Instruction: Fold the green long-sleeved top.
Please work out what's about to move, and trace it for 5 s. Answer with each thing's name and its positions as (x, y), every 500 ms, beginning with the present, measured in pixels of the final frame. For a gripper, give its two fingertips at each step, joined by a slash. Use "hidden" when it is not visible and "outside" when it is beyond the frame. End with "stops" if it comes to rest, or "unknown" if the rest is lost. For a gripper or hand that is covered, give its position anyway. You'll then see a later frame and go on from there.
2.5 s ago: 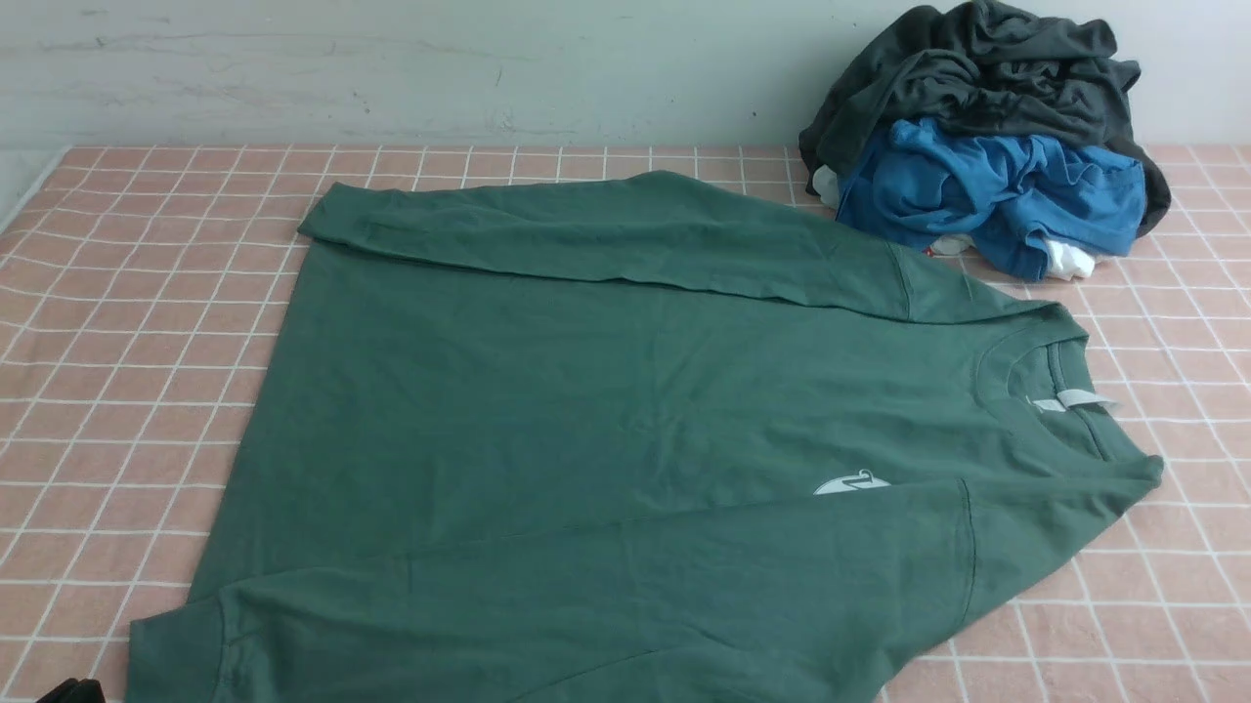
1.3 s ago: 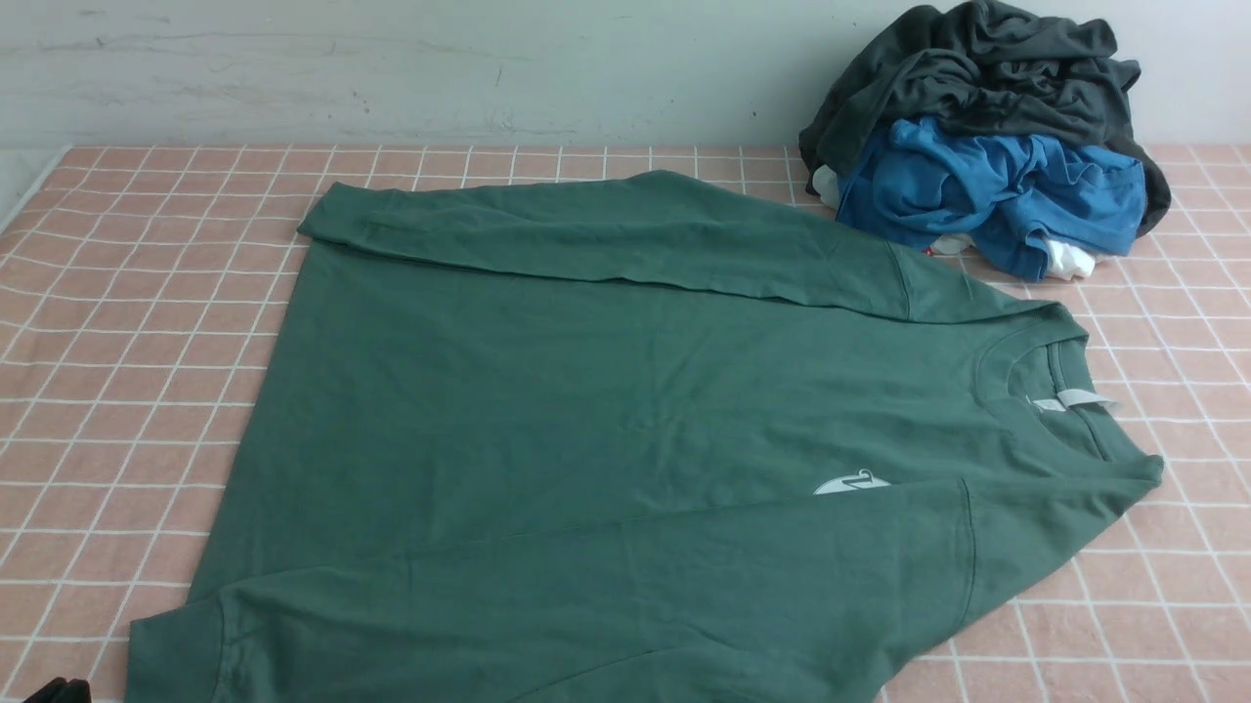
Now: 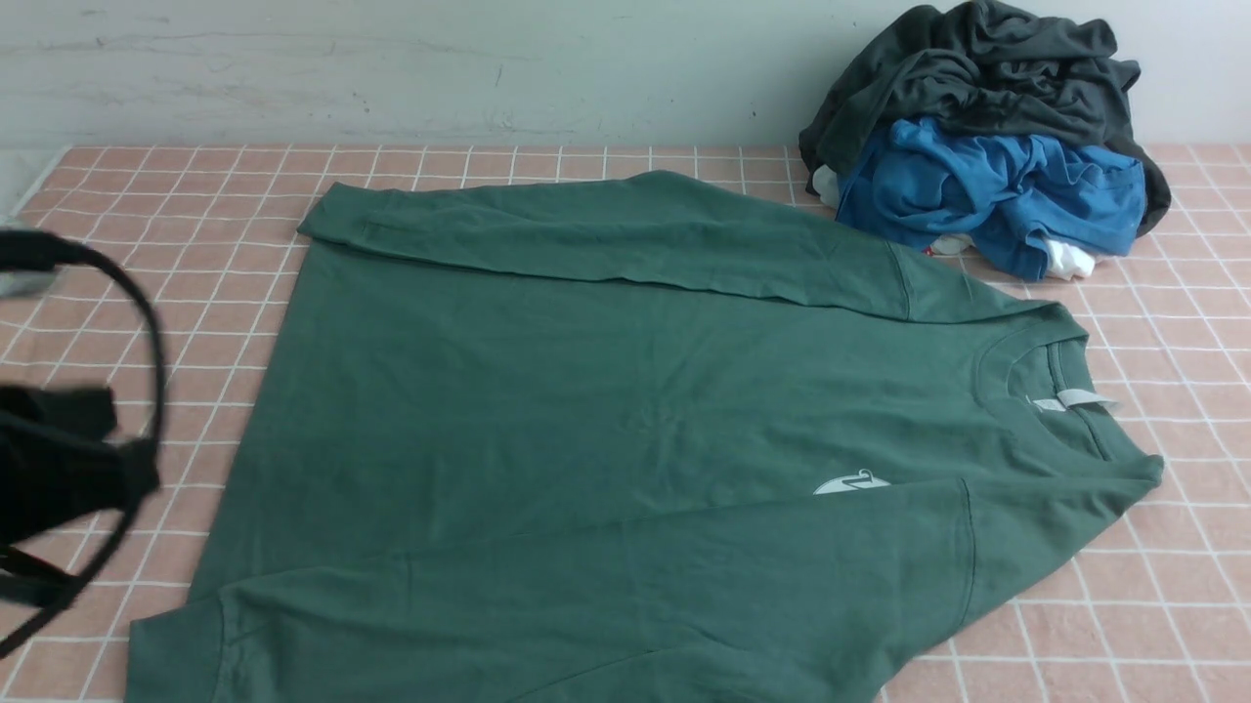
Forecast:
green long-sleeved top: (625, 453) (625, 453) (617, 452) (602, 449) (594, 435) (594, 435) (594, 435) (590, 447) stops
robot's left gripper: (113, 415)/(113, 415) (234, 590)/(275, 586) (207, 609)/(243, 605) (187, 432)/(189, 432) (268, 293)/(297, 296) (297, 211)/(346, 210) (325, 194)/(325, 194) (265, 188)/(265, 188) (197, 393)/(197, 393) (188, 523)/(245, 555) outside
robot's right gripper: outside (1045, 545)/(1046, 545) (1034, 521)/(1034, 521) (1033, 518)/(1034, 518) (1033, 518)/(1034, 518) (1023, 538)/(1023, 537) (1019, 538)/(1020, 537) (1033, 537)/(1034, 537) (1073, 458)/(1074, 457) (1060, 478)/(1061, 478) (1032, 495)/(1032, 495)

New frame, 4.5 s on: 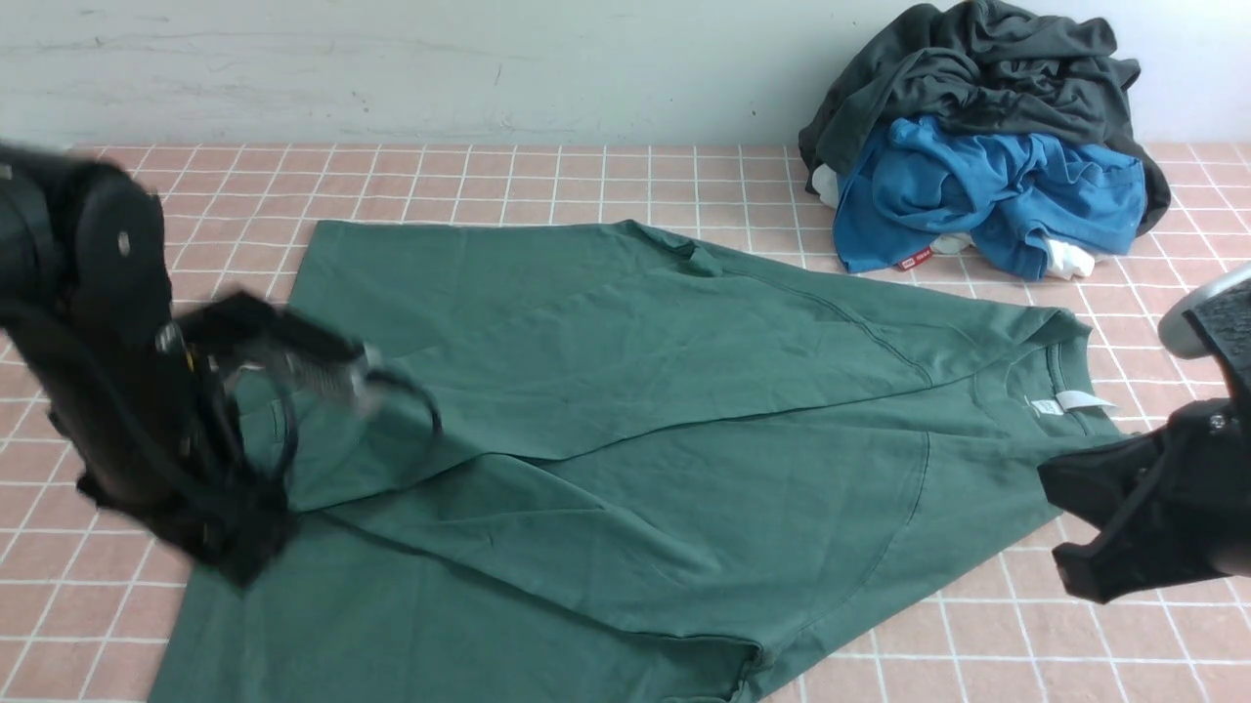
green long-sleeved top: (590, 451) (594, 450) (608, 443) (611, 439) (614, 436) (622, 375) (628, 307) (635, 324) stops
robot's left gripper: (188, 523)/(245, 555) outside (222, 623)/(223, 625) (219, 615)/(220, 617) (219, 615)/(221, 616) (252, 382)/(254, 383) (334, 167)/(341, 168) (330, 178)/(387, 190) (414, 230)/(419, 231) (392, 188)/(392, 188) (347, 227)/(347, 227)
robot's right gripper: (1060, 478)/(1061, 478) (1032, 495)/(1032, 495) (1005, 534)/(1007, 532) (957, 628)/(955, 552) (937, 578)/(936, 556) (946, 443)/(947, 441) (882, 221)/(887, 214) (816, 247)/(825, 241) (725, 233)/(727, 232) (837, 143)/(872, 135) (1027, 355)/(1088, 357)

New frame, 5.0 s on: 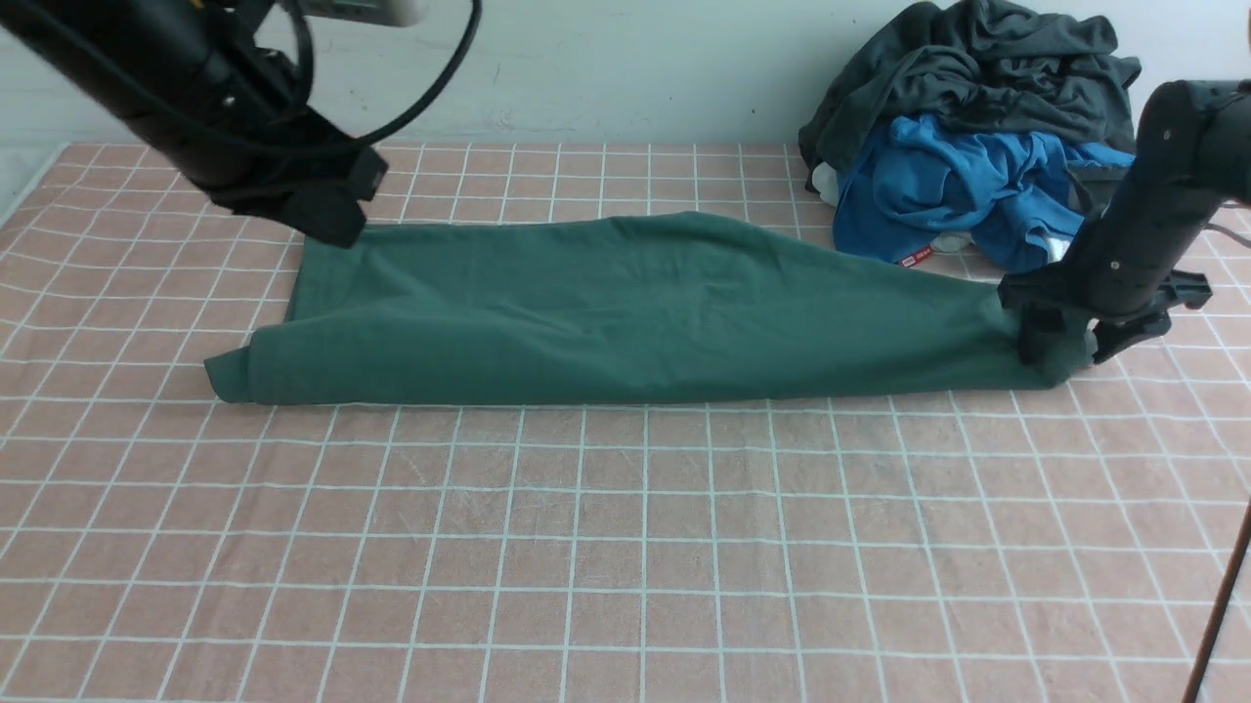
green long-sleeved top: (629, 320) (674, 313) (816, 294) (670, 331) (640, 335) (610, 340) (605, 303) (599, 325) (596, 338) stops
robot's left gripper: (347, 227)/(347, 227) (90, 346)/(90, 346) (192, 432)/(192, 432) (226, 455)/(226, 455) (265, 446)/(265, 446) (300, 432)/(300, 432) (240, 378)/(240, 378) (242, 380)/(242, 380) (278, 366)/(278, 366) (47, 350)/(47, 350) (1, 415)/(1, 415)
robot's right gripper: (1027, 355)/(1088, 357) (1051, 331)/(1055, 331) (1029, 31)/(1032, 31) (530, 241)/(557, 240) (547, 256)/(574, 250) (454, 307)/(455, 307) (472, 217)/(473, 216) (413, 239)/(453, 221) (435, 336)/(436, 335) (499, 99)/(500, 99) (993, 288)/(993, 288)

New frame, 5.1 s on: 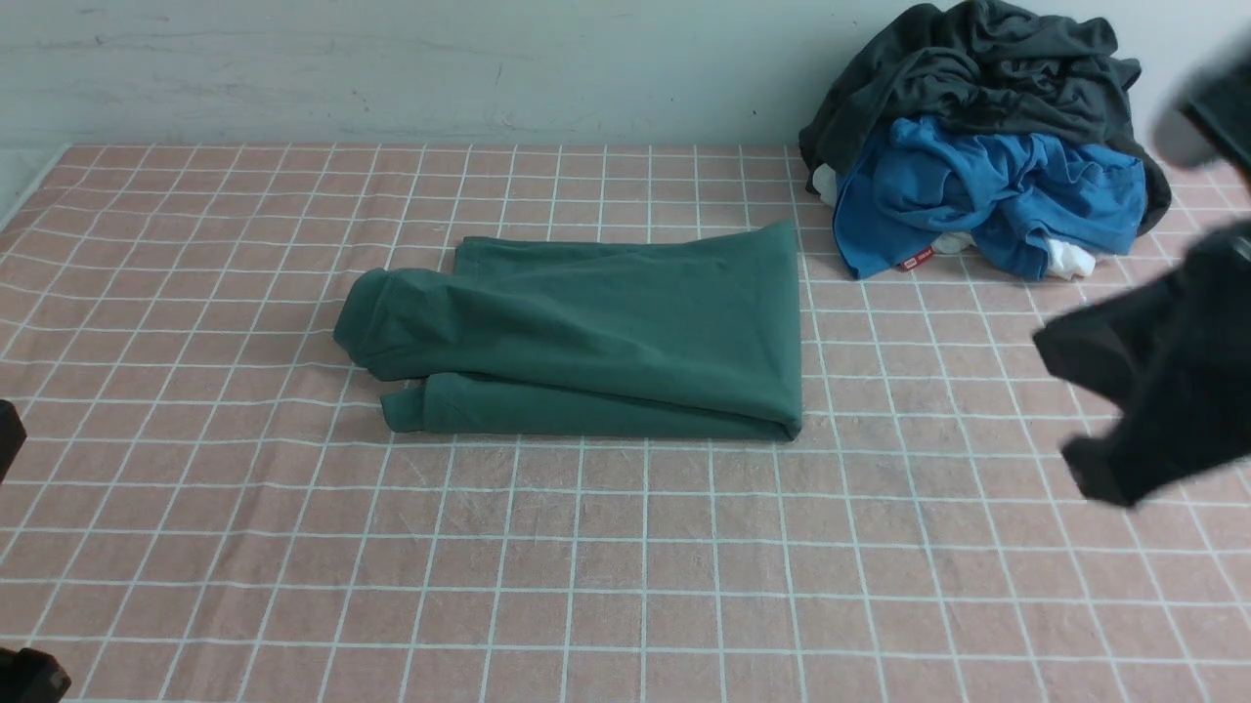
robot's left gripper: (3, 416)/(3, 416) (10, 421)/(10, 421) (11, 422)/(11, 422) (12, 423)/(12, 423) (12, 423)/(12, 423) outside (63, 670)/(63, 670) outside stops
robot's right gripper: (1058, 357)/(1058, 357) (1100, 566)/(1101, 566) (1116, 620)/(1116, 620) outside outside stops

